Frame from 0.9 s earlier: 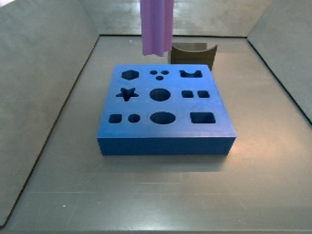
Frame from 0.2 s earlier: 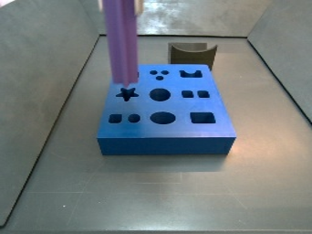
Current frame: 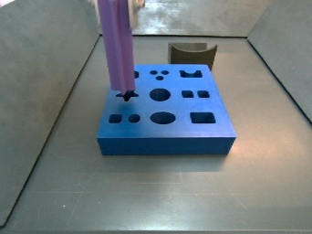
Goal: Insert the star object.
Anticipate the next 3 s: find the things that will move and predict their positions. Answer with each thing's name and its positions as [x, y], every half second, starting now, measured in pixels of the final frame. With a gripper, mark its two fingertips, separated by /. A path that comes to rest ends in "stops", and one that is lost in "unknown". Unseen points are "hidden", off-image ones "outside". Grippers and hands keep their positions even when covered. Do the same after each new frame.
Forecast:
purple star-shaped peg: [118, 47] [119, 53] [120, 56] [121, 56] [119, 58] [118, 68] [121, 77]
robot gripper: [100, 26]/[134, 28] [101, 35]/[133, 37] [103, 40]/[133, 42] [104, 40]/[134, 42] [101, 42]/[131, 44] [101, 53]/[129, 55] [106, 63]/[132, 67]

